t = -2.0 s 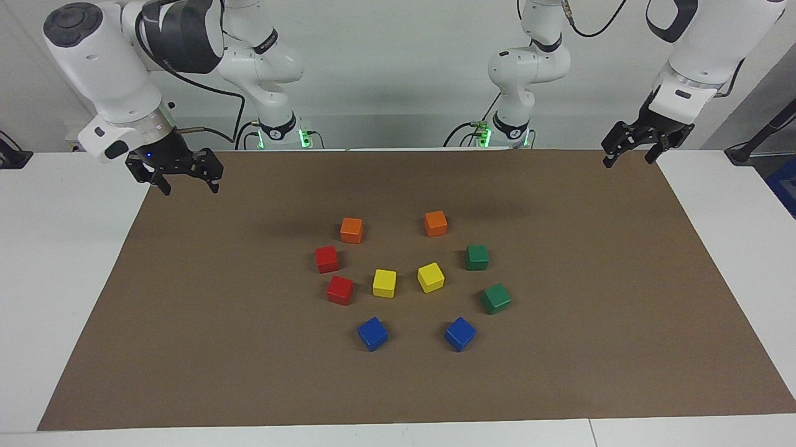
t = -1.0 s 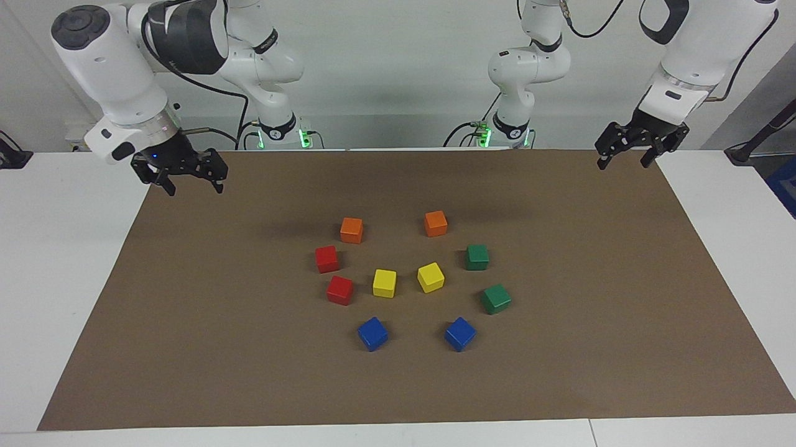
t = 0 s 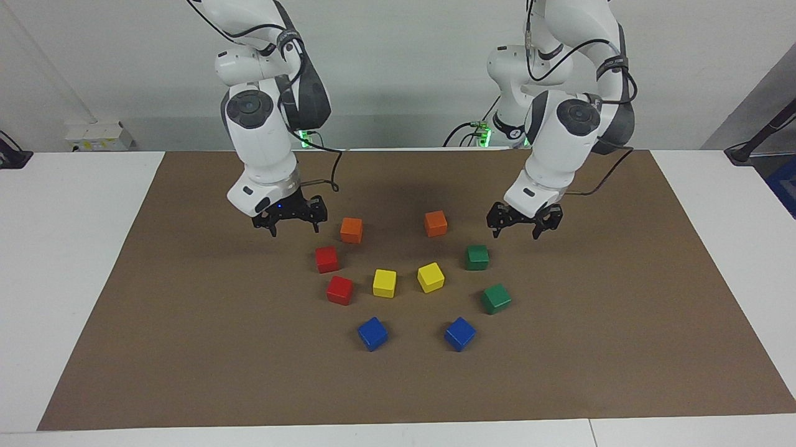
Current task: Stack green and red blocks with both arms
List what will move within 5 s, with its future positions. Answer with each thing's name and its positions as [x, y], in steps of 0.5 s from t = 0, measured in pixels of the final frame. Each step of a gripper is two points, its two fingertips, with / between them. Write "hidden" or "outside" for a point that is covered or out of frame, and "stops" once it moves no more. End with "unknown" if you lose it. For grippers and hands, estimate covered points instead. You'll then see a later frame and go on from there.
red block: [327, 258] [327, 258] [327, 258] [327, 258] [327, 258] [327, 258] [327, 258] [327, 258] [327, 258] [325, 259] [301, 266]
green block: [476, 257] [476, 257] [476, 257] [476, 257] [476, 257] [476, 257] [493, 252] [558, 232] [634, 208] [634, 220] [622, 235]
robot's left gripper: [498, 235]/[535, 236] [475, 250]/[510, 253] [462, 256]/[495, 258] [461, 257]/[494, 258] [459, 261]/[491, 262] [466, 265]/[484, 266] [485, 262]/[504, 262] [554, 230]/[575, 228] [622, 212]/[642, 211] [618, 226]/[637, 226] [608, 242]/[628, 243]
robot's right gripper: [274, 233]/[313, 229] [297, 242]/[335, 238] [309, 255]/[345, 251] [300, 262]/[336, 257] [302, 261]/[338, 256] [302, 260]/[338, 256] [303, 261]/[338, 257] [305, 260]/[339, 256] [304, 259]/[339, 255] [308, 260]/[336, 256] [289, 265]/[310, 263]

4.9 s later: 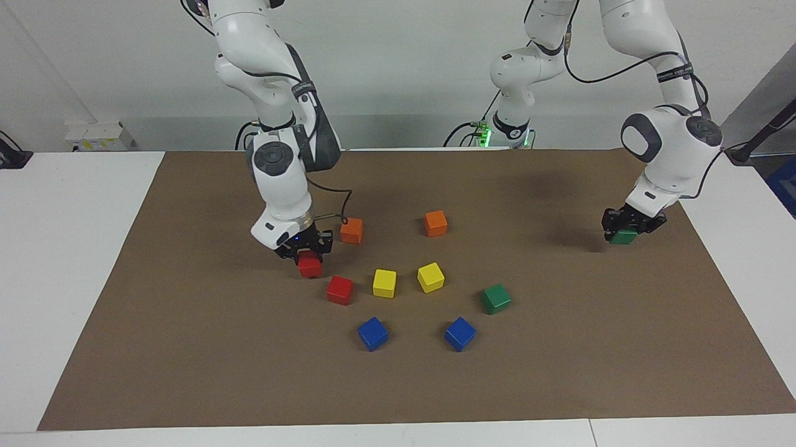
red block: [310, 264] [259, 273] [226, 276] [221, 278] [225, 278] stops
green block: [623, 233] [617, 242] stops
robot's left gripper: [609, 239]/[629, 240] [603, 251]/[622, 253] [604, 253]/[623, 254] [603, 252]/[623, 254] [601, 250]/[633, 253] [615, 248]/[651, 251] [548, 262]/[580, 253] [504, 284]/[532, 268] [495, 300]/[521, 281] [494, 311]/[520, 293] [490, 312]/[516, 296]
robot's right gripper: [300, 263]/[321, 261] [227, 275]/[250, 272] [208, 275]/[230, 273] [210, 276]/[231, 275] [215, 277]/[236, 275] [217, 277]/[238, 276] [219, 277]/[239, 276] [218, 278]/[240, 276] [203, 267]/[240, 264] [233, 242]/[274, 243] [290, 260]/[329, 265]

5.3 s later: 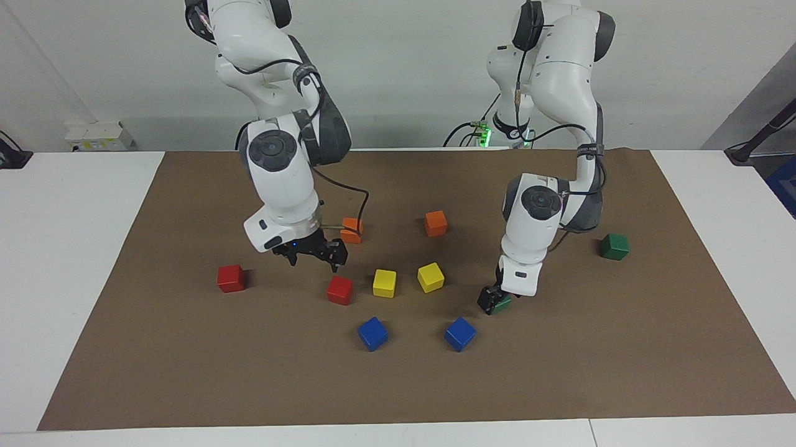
red block: [340, 291] [340, 291] [340, 291] [340, 291] [340, 291] [335, 291] [306, 283] [250, 264] [221, 264] [218, 269] [219, 271]
green block: [496, 298] [499, 297] [502, 295] [544, 270] [622, 228] [638, 225] [639, 230] [630, 234] [628, 240] stops
robot's left gripper: [488, 312]/[514, 297] [488, 309]/[505, 301] [493, 306]/[509, 298] [540, 271]/[560, 264] [612, 232]/[635, 230] [632, 229]/[654, 230] [617, 236]/[638, 238] [616, 239]/[635, 241] [614, 245]/[633, 247] stops
robot's right gripper: [305, 272]/[341, 280] [313, 281]/[348, 292] [318, 289]/[351, 300] [320, 291]/[352, 301] [329, 288]/[359, 297] [325, 293]/[344, 298] [273, 279]/[295, 281] [219, 265]/[242, 262] [213, 270]/[236, 267] stops

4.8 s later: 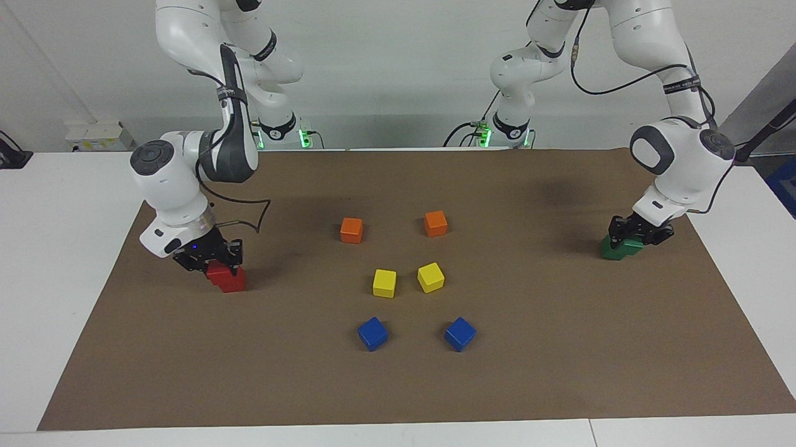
robot's left gripper: [615, 247]/[635, 250] [609, 244]/[638, 249] [615, 240]/[650, 247] [638, 225]/[677, 232] [631, 214]/[667, 210] [637, 186]/[672, 179] [630, 189]/[670, 184] stops

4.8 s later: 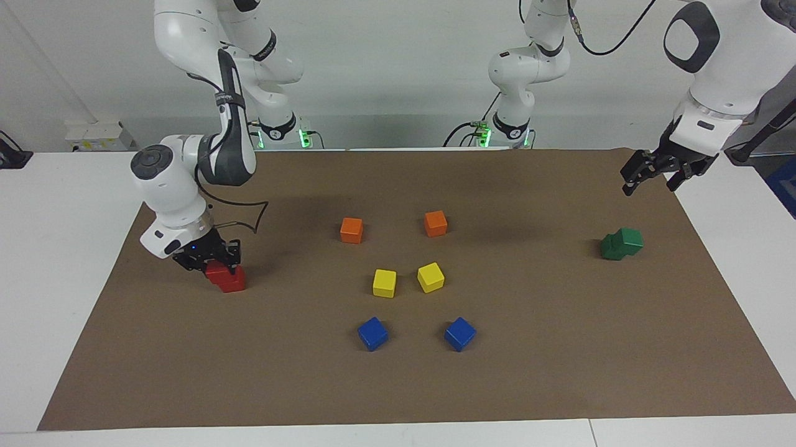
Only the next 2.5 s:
robot's left gripper: [630, 191]/[671, 187] [627, 192]/[668, 188] [630, 192]/[672, 187] [628, 192]/[669, 187] [624, 178]/[664, 174] [620, 176]/[660, 172]
robot's right gripper: [210, 276]/[232, 273] [211, 276]/[233, 273] [209, 275]/[237, 271] [203, 275]/[241, 270] [186, 246]/[228, 241] [181, 180]/[225, 175]

